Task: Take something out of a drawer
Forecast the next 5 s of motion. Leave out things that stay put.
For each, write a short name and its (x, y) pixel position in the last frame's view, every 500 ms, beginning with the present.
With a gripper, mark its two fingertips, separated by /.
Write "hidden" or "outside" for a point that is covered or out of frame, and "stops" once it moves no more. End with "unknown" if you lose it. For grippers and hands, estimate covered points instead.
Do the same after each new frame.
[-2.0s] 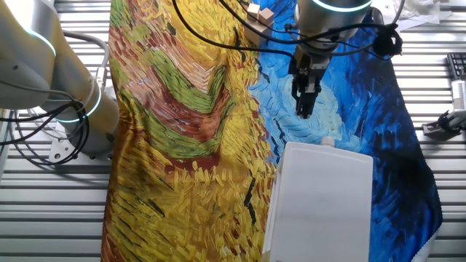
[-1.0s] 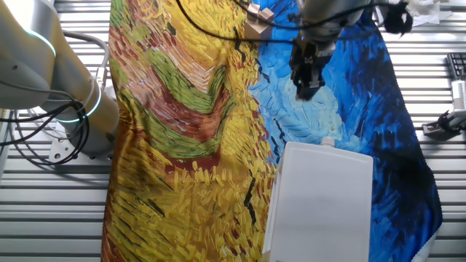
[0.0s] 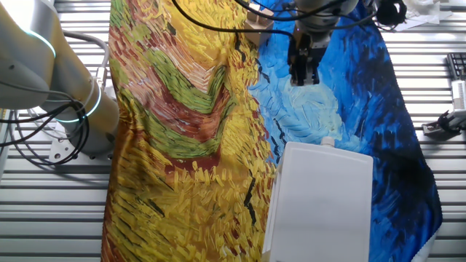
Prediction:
gripper: (295, 82)/(295, 82) (297, 87)/(297, 87) (298, 89)/(298, 89) (307, 102)/(307, 102) (307, 102)/(307, 102) (308, 102)/(308, 102) (307, 102)/(307, 102) (317, 103)/(317, 103) (326, 107)/(326, 107) (331, 109)/(331, 109) (333, 109)/(333, 109)

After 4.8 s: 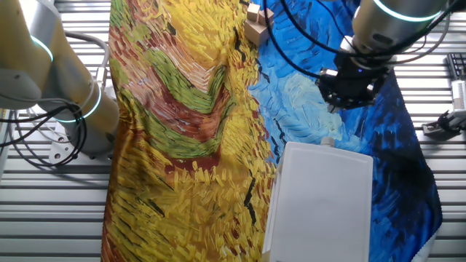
gripper: (333, 109)/(333, 109) (331, 109)/(336, 110) (324, 113)/(344, 113) (322, 119)/(349, 122) (319, 123)/(346, 127) (312, 129)/(339, 133) (314, 134)/(341, 138) (313, 136)/(340, 140) (314, 141)/(335, 145) (315, 143)/(333, 146) (319, 144)/(330, 146)

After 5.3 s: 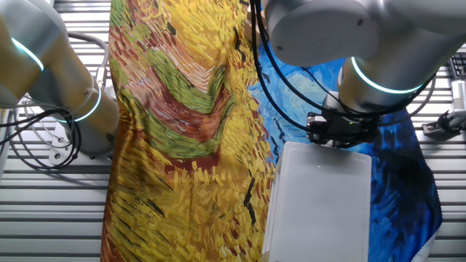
white drawer with knob: (320, 198) (320, 198) (320, 198) (322, 196) (324, 193) (326, 189) (327, 186) (329, 183) (331, 179) (332, 173) (334, 170)
white plastic cabinet: (319, 207) (319, 207) (319, 207) (321, 205) (323, 204) (324, 203) (325, 201) (326, 200) (328, 198) stops
gripper: (319, 144)/(329, 146) (319, 144)/(330, 146) (320, 144)/(330, 146) (323, 140)/(334, 142) (324, 138)/(335, 140) (327, 134)/(337, 136) (329, 129)/(339, 131) (330, 125)/(341, 127) (332, 121)/(342, 123) (335, 116)/(345, 118) (335, 112)/(346, 115)

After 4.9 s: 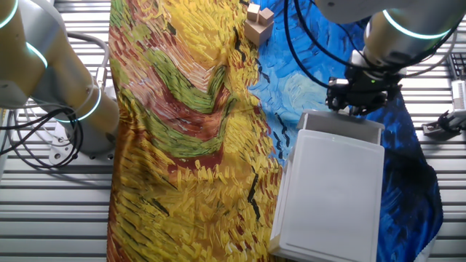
white drawer with knob: (333, 171) (334, 167) (336, 161) (337, 157) (338, 153) (339, 149) (340, 147) (341, 145) (342, 142) (343, 139) (344, 134)
small wooden cube: hidden hidden hidden hidden hidden hidden (346, 136) (347, 134) (348, 130) (348, 127) (349, 123)
gripper: (335, 113)/(345, 115) (337, 109)/(347, 111) (338, 104)/(348, 107) (341, 99)/(351, 102) (341, 96)/(350, 99) (342, 93)/(352, 96) (343, 90)/(353, 93) (344, 89)/(354, 91) (345, 85)/(355, 88) (346, 82)/(356, 85) (349, 78)/(358, 81)

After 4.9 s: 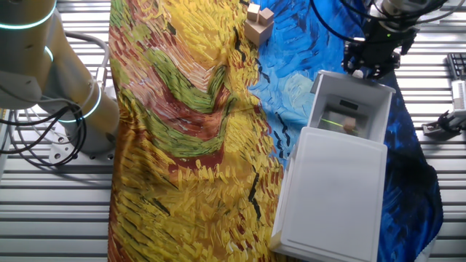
gripper: (348, 79)/(358, 81) (348, 77)/(357, 80) (347, 76)/(357, 79) (348, 76)/(357, 79) (347, 77)/(357, 79) (342, 74)/(363, 80) stops

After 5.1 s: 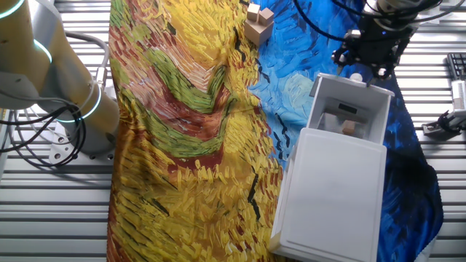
gripper: (341, 72)/(366, 81) (342, 70)/(367, 80) (342, 71)/(367, 83) (346, 83)/(362, 95) (347, 87)/(361, 101) (349, 86)/(360, 101) (346, 87)/(356, 103) (346, 88)/(356, 103) (349, 95)/(359, 106) (353, 102)/(361, 111) (349, 103)/(360, 118)

